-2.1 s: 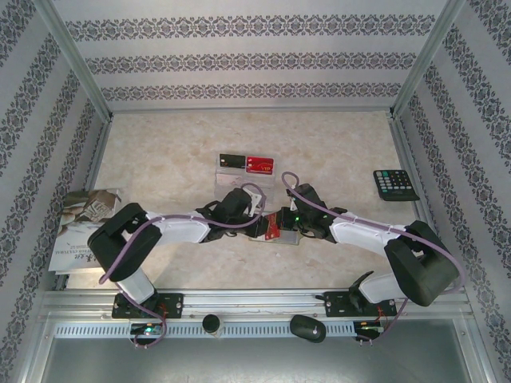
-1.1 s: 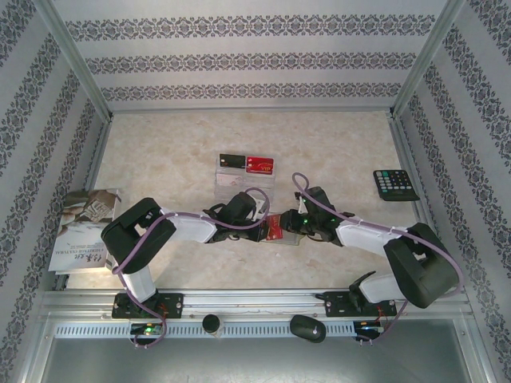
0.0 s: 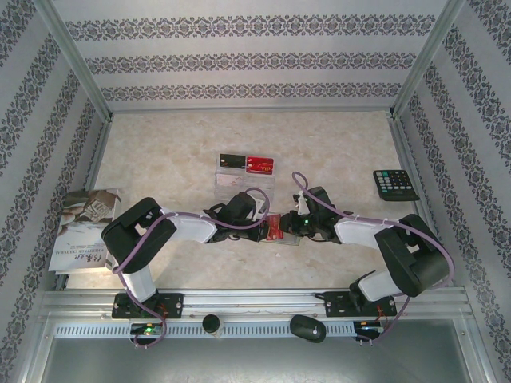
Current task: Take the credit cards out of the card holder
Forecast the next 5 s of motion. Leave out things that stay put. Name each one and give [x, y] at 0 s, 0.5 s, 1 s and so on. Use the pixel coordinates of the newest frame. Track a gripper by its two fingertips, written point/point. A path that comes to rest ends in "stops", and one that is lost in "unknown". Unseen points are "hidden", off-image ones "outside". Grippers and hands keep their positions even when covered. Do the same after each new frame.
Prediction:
red VIP credit card: [274, 227] [281, 224] [291, 220] [280, 201] [268, 181] [264, 178] [263, 179] [261, 180] [262, 167] [262, 157] hidden
robot's left gripper: [267, 232]/[267, 232] [267, 232]/[267, 232] [257, 226]/[260, 226] [256, 201]/[261, 203] [255, 188]/[257, 190] [251, 188]/[252, 190] [252, 186]/[253, 188] [251, 186]/[253, 188] [250, 185]/[250, 185] [255, 159]/[255, 159] [258, 164]/[258, 164]
robot's right gripper: [279, 226]/[281, 227] [287, 223]/[287, 223] [295, 219]/[295, 219] [286, 193]/[286, 193] [275, 179]/[275, 179] [273, 180]/[273, 180] [269, 182]/[269, 182] [269, 182]/[269, 182] [262, 185]/[263, 185] [293, 192]/[295, 192] [296, 199]/[297, 199]

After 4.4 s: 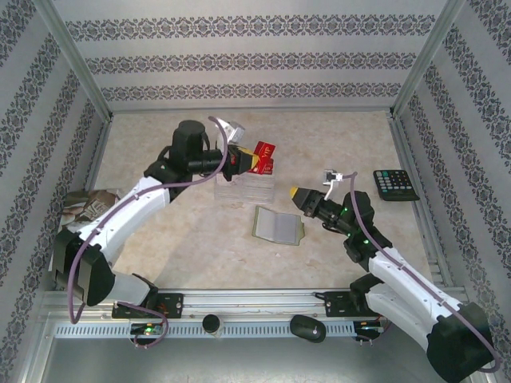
robot's left gripper: [257, 159]/[257, 159] [258, 162]/[258, 162] [260, 161]/[260, 161] [260, 160]/[260, 160] [259, 161]/[259, 161] [258, 166]/[258, 166] [256, 164]/[256, 168] [254, 158]/[254, 165] [254, 147]/[255, 156] [237, 126]/[249, 138] [212, 198]/[225, 202]
robot's right gripper: [291, 190]/[293, 190] [296, 198]/[298, 199] [295, 200]/[297, 201] [296, 200]/[298, 201] [296, 200]/[298, 201] [296, 200]/[298, 201] [296, 200]/[298, 201] [296, 200]/[298, 201] [295, 200]/[298, 201] [271, 213]/[278, 213] [260, 227]/[270, 223]

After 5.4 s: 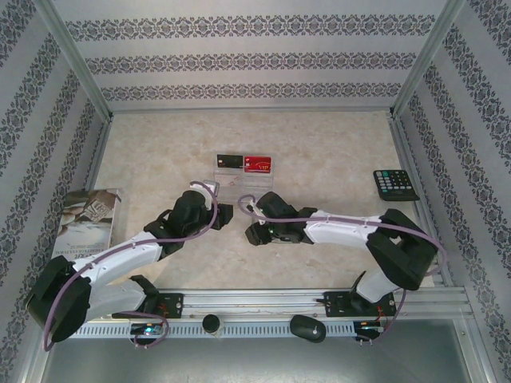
green card holder with clear sleeves: [278, 226] [278, 226] [271, 226] [261, 227] stops
robot's left gripper: [218, 203]/[231, 206] [214, 200]/[228, 202] [215, 208]/[230, 211] [221, 213]/[234, 216] [218, 225]/[227, 226] [232, 225]/[241, 227] [214, 212]/[234, 214] [163, 179]/[194, 176] [139, 187]/[167, 184] [146, 183]/[173, 181] [147, 181]/[174, 180]
robot's right gripper: [250, 235]/[258, 230] [292, 209]/[302, 210] [294, 229]/[303, 230] [289, 227]/[289, 227] [282, 224]/[282, 224] [280, 227]/[281, 227] [276, 220]/[287, 219] [295, 190]/[322, 193] [326, 179]/[353, 190] [337, 180]/[365, 189] [336, 181]/[364, 184]

